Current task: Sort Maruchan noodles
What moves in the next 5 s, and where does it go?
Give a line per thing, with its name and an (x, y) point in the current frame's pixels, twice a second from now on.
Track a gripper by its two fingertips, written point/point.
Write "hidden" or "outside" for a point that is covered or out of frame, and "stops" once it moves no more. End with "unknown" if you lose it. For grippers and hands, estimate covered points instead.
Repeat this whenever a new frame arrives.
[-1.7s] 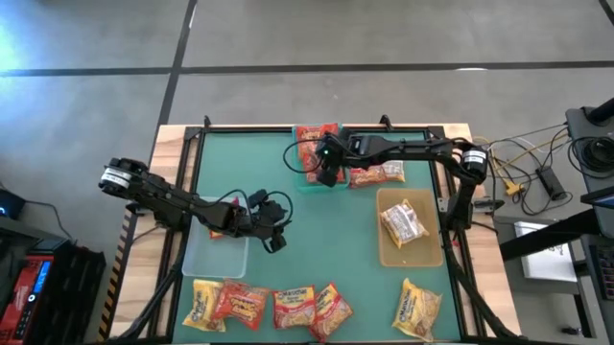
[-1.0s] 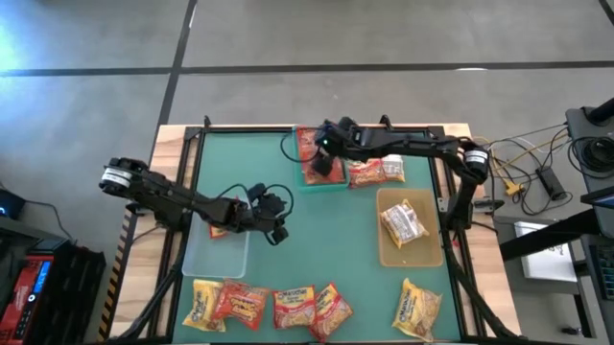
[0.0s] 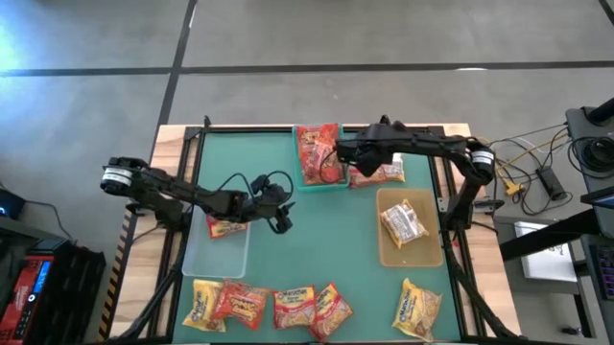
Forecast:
robot's left gripper: (291, 196)/(295, 202) (294, 225)/(296, 233) (290, 256)/(291, 263) (279, 280)/(279, 287) (268, 299)/(267, 305) (271, 302)/(270, 309) (273, 304)/(271, 311) (276, 306)/(274, 313) (277, 305)/(274, 311) (278, 301)/(275, 307) (283, 298)/(281, 305)
robot's right gripper: (380, 153)/(393, 140) (368, 194)/(380, 182) (321, 246)/(329, 233) (318, 267)/(327, 254) (315, 268)/(325, 255) (313, 287)/(323, 276) (307, 304)/(315, 294) (307, 305)/(315, 295) (304, 297)/(311, 286) (306, 302)/(313, 290) (304, 297)/(311, 286)

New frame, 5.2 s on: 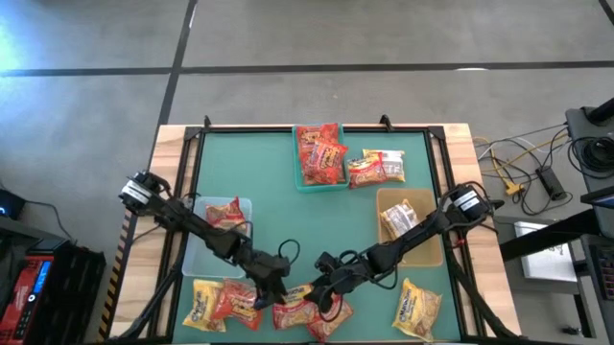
red and yellow noodle packet: (294, 307) (299, 302) (305, 295) (313, 272) (318, 249) (320, 231) (319, 231) (319, 229) stops
robot's left gripper: (286, 299)/(285, 306) (294, 304)/(294, 311) (300, 291)/(300, 298) (309, 264)/(310, 271) (317, 228)/(319, 235) (313, 246)/(314, 254) (311, 227)/(314, 234) (311, 222)/(314, 228) (306, 227)/(309, 233) (295, 227)/(299, 233) (293, 229)/(297, 235)
robot's right gripper: (304, 297)/(311, 285) (305, 298)/(312, 286) (312, 298)/(318, 284) (319, 282)/(327, 268) (324, 265)/(332, 251) (329, 254)/(338, 239) (328, 251)/(337, 236) (326, 239)/(336, 224) (325, 234)/(335, 220) (324, 225)/(335, 212) (325, 209)/(337, 196)

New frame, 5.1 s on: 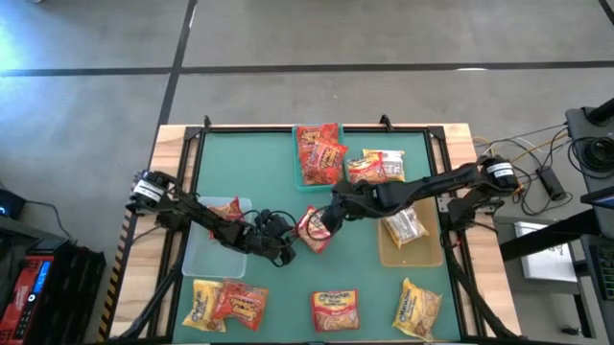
red and yellow noodle packet: (315, 229) (315, 229) (315, 230) (315, 230) (314, 230) (315, 231) (319, 238) (337, 251) stops
robot's left gripper: (293, 229)/(297, 235) (293, 229)/(297, 235) (293, 229)/(297, 235) (293, 229)/(297, 235) (293, 229)/(297, 235) (295, 230)/(299, 236) (302, 241)/(305, 248) (305, 260)/(307, 268) (306, 245)/(310, 252) (305, 241)/(308, 248) (310, 245)/(310, 253)
robot's right gripper: (326, 208)/(338, 197) (329, 219)/(342, 211) (323, 224)/(334, 216) (318, 228)/(328, 222) (312, 238)/(320, 232) (314, 237)/(318, 233) (320, 244)/(322, 241) (340, 255)/(341, 251) stops

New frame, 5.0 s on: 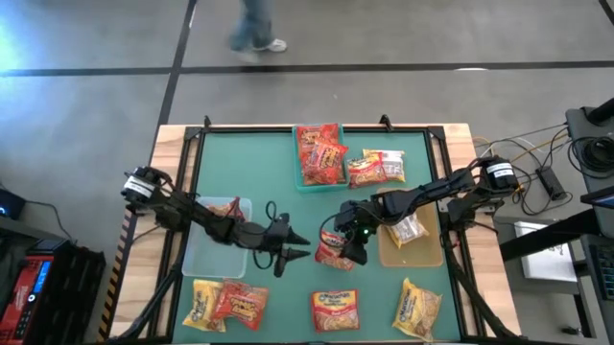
red and yellow noodle packet: (335, 250) (332, 250) (330, 250) (326, 248) (323, 247) (321, 247) (321, 245) (301, 233) (255, 227) (222, 232) (213, 235)
robot's left gripper: (310, 245)/(310, 253) (314, 244)/(314, 252) (315, 242)/(315, 249) (316, 244)/(317, 251) (322, 243)/(323, 251) (322, 244)/(322, 249) (322, 244)/(322, 249) (301, 230)/(301, 236) (248, 224)/(249, 229) (212, 227)/(214, 231) (211, 212)/(215, 221)
robot's right gripper: (339, 255)/(339, 251) (337, 255)/(336, 251) (334, 255)/(332, 250) (333, 253)/(331, 247) (329, 250)/(327, 245) (326, 249)/(325, 243) (336, 251)/(333, 240) (347, 245)/(344, 232) (342, 250)/(341, 238) (341, 258)/(340, 247) (341, 280)/(340, 270)

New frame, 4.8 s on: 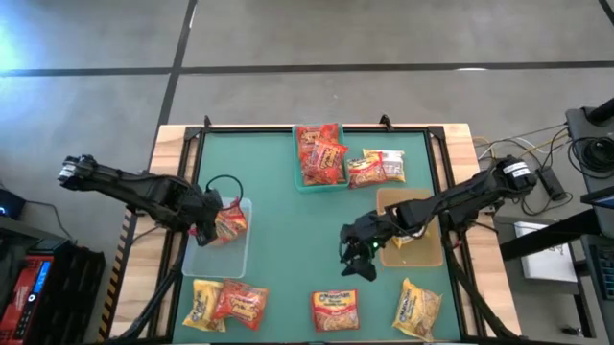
red and yellow noodle packet: (213, 230) (213, 243) stops
red and yellow noodle packet: (335, 310) (335, 310) (335, 310) (334, 310) (331, 304) (323, 288) (315, 271) (309, 257) (310, 248) stops
robot's left gripper: (212, 219)/(215, 226) (228, 214)/(232, 223) (259, 222)/(262, 233) (267, 236)/(269, 247) (269, 237)/(271, 248) (269, 237)/(271, 248) (269, 238)/(271, 249) (270, 233)/(273, 244) (277, 236)/(281, 246) (279, 229)/(283, 239) (282, 230)/(286, 240)
robot's right gripper: (341, 273)/(340, 262) (341, 297)/(338, 287) (341, 331)/(337, 321) outside/(337, 334) (340, 343)/(339, 331) (337, 332)/(337, 319) (326, 303)/(326, 291) (320, 265)/(319, 254) (325, 267)/(324, 254) (321, 256)/(324, 243) (322, 252)/(327, 239)

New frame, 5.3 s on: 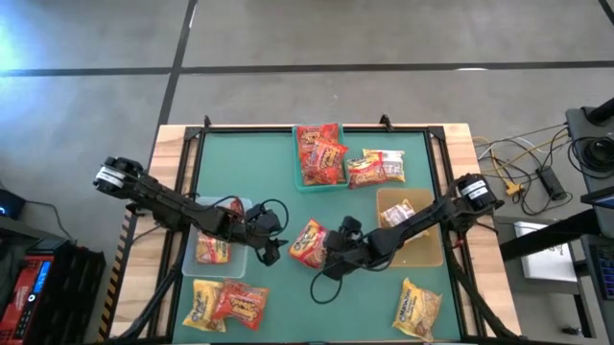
robot's left gripper: (284, 230)/(287, 240) (288, 226)/(292, 236) (293, 226)/(298, 235) (298, 232)/(303, 239) (291, 223)/(295, 230) (294, 216)/(298, 224) (296, 221)/(300, 229) (303, 227)/(307, 233) (307, 238)/(310, 242) stops

